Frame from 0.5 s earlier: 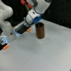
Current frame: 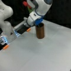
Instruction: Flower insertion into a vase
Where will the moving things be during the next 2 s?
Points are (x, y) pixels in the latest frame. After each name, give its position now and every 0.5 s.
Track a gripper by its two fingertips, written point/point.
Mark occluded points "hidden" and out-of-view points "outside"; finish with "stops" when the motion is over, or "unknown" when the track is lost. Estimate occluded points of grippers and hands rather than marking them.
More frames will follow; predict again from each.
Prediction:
red tulips with green stem: (32, 15) (32, 16) (31, 17) stops
gripper: (35, 20)/(35, 20) (35, 22)/(37, 21) (34, 23)/(40, 19) (32, 20)/(39, 16) (33, 24)/(40, 19)

